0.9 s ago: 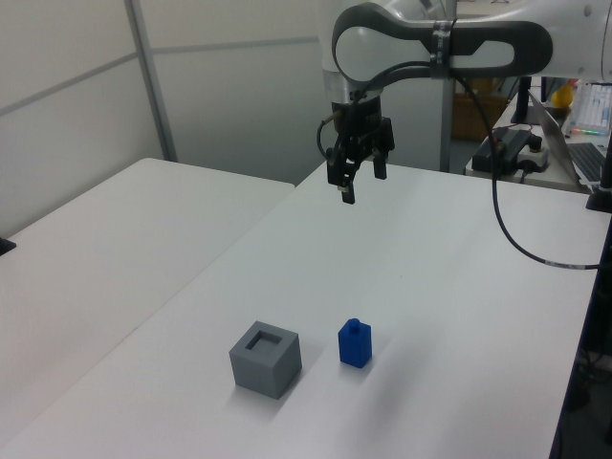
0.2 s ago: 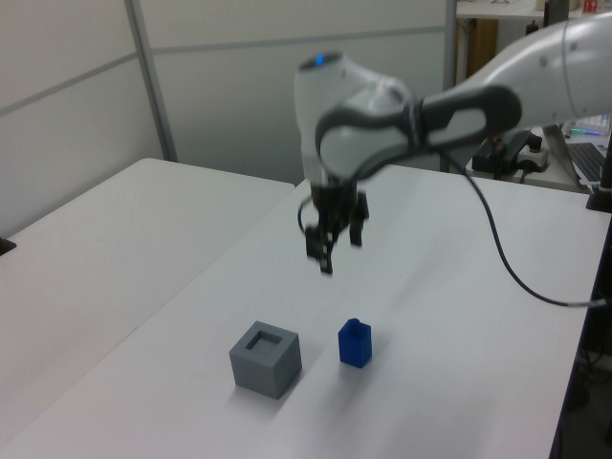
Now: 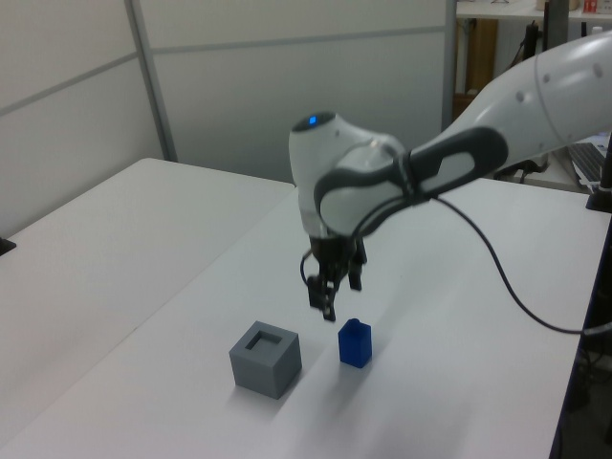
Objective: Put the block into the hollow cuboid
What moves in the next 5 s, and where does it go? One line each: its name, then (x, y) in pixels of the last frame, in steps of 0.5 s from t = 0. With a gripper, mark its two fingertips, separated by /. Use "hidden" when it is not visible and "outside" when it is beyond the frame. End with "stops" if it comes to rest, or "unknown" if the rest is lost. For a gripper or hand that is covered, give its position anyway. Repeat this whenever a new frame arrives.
blue block: (355, 343) (355, 343) (355, 343) (360, 334) (325, 282) (279, 297) (265, 316) (263, 328) stops
gripper: (356, 288)/(331, 316) (360, 327)/(337, 357) (363, 332)/(342, 359) (374, 328)/(362, 346) (343, 278)/(330, 294) (288, 283)/(275, 300) (278, 305)/(264, 322) (276, 317)/(260, 334) (277, 320)/(259, 339) (282, 309)/(252, 341) (282, 317)/(261, 340)

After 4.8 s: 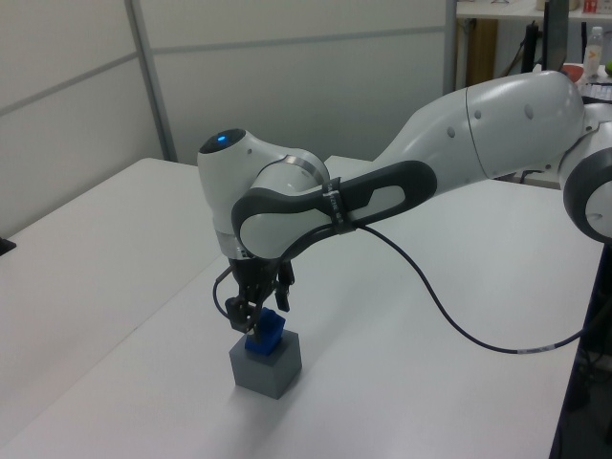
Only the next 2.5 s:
gripper: (284, 310)/(255, 340) (280, 321)/(264, 339) (281, 325)/(263, 343) (285, 312)/(254, 342) (322, 242)/(290, 270) (375, 185)/(347, 210)

